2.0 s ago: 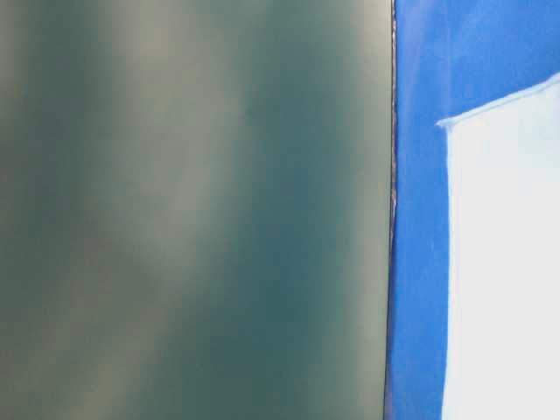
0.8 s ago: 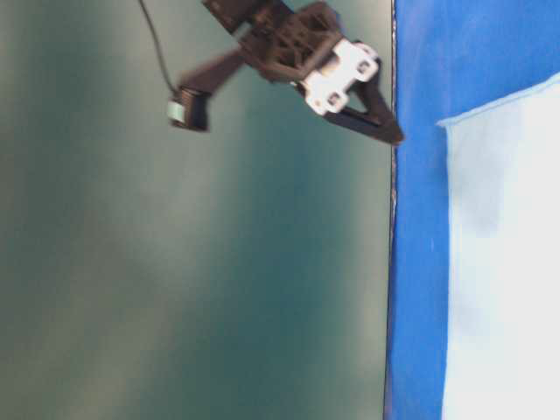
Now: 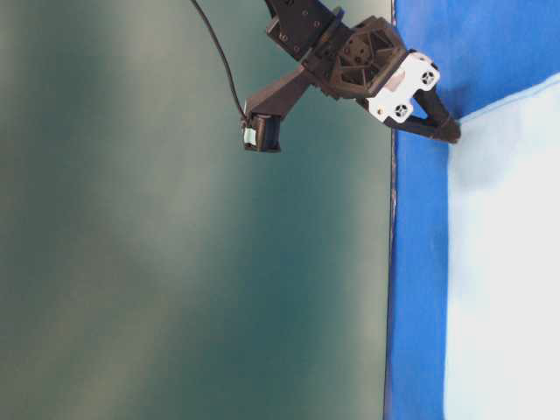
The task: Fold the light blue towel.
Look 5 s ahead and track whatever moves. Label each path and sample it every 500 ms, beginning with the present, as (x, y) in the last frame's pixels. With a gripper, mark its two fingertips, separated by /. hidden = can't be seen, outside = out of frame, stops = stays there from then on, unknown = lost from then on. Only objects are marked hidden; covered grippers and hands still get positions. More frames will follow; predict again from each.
light blue towel: (506, 258) (504, 260) (508, 258) (514, 255) (523, 248) (532, 238) (540, 230) (541, 231) (541, 233) (542, 236) (543, 242)
right gripper: (455, 143)/(459, 135) (448, 141)/(452, 134) (458, 134)/(462, 126) (472, 125)/(477, 117) (498, 110)/(502, 101) (532, 91)/(534, 80) (557, 79)/(558, 67) (541, 101)/(546, 89) (526, 122)/(533, 112) (518, 137)/(528, 128) (534, 126)/(541, 117)

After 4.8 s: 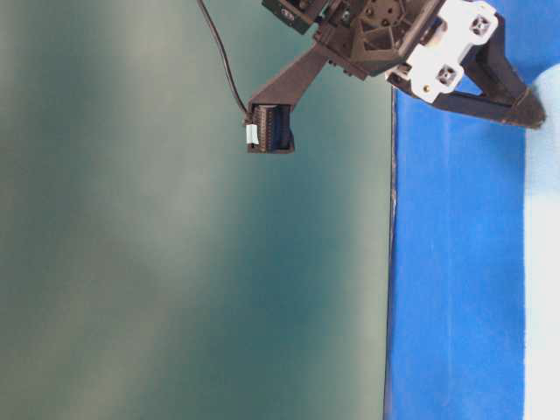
light blue towel: (543, 241) (543, 243) (527, 229) (487, 235) (447, 241) (405, 234) (414, 160) (436, 123) (459, 87) (478, 117) (486, 154)
right gripper: (536, 128)/(544, 118) (530, 123)/(536, 115) (478, 121)/(484, 112) (402, 119)/(408, 110) (325, 117)/(332, 109) (277, 178)/(283, 171) (262, 202)/(267, 195) (289, 175)/(294, 169) (317, 147)/(323, 140) (348, 175)/(353, 168) (359, 206)/(365, 199)
left gripper: outside outside outside outside outside (287, 271)/(301, 289) (275, 105)/(294, 119) (358, 60)/(377, 69) (444, 17)/(462, 21) (526, 121)/(534, 128) (558, 218)/(558, 234)

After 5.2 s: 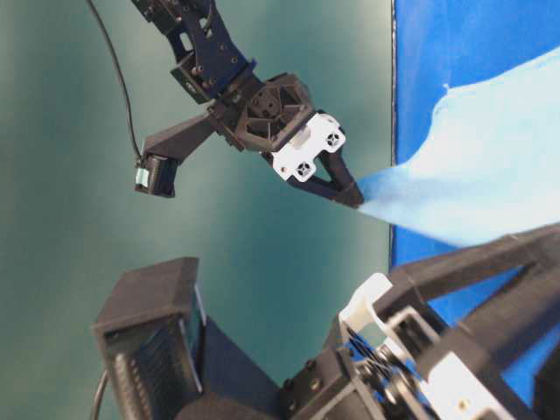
light blue towel: (486, 157) (495, 166) (501, 171) (501, 171) (501, 171) (501, 171) (500, 171) (498, 172) (486, 171) (489, 166) (497, 160)
right gripper: (358, 208)/(363, 201) (327, 168)/(333, 161) (305, 126)/(312, 118) (295, 81)/(305, 74) (316, 65)/(327, 58) (383, 93)/(391, 85) (448, 121)/(454, 112) (444, 121)/(449, 113) (416, 121)/(422, 113) (422, 103)/(428, 94) (437, 82)/(444, 71)
left gripper: (558, 226)/(558, 245) (467, 270)/(498, 305) (387, 302)/(432, 339) (328, 317)/(358, 335) (318, 311)/(336, 317) (381, 274)/(394, 280) (443, 237)/(451, 242) (440, 244)/(446, 249) (413, 245)/(420, 251) (439, 259)/(448, 266) (479, 276)/(491, 285)

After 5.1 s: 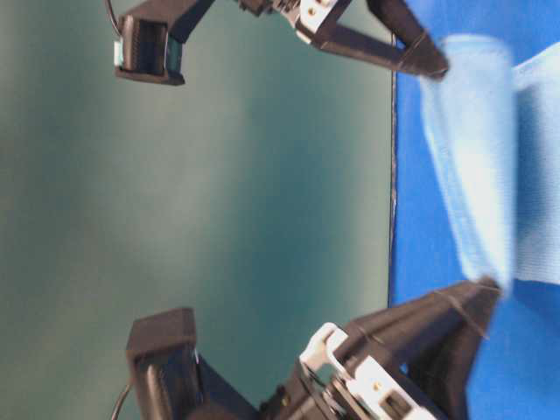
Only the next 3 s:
light blue towel: (499, 159) (527, 153) (528, 159) stops
right gripper: (439, 78)/(447, 67) (531, 53)/(539, 39) (555, 56)/(558, 42) (481, 48)/(515, 28) outside outside outside
left gripper: (487, 279)/(499, 288) (547, 289)/(558, 296) (558, 282)/(558, 303) (456, 289)/(494, 314) (235, 404)/(249, 413) outside outside

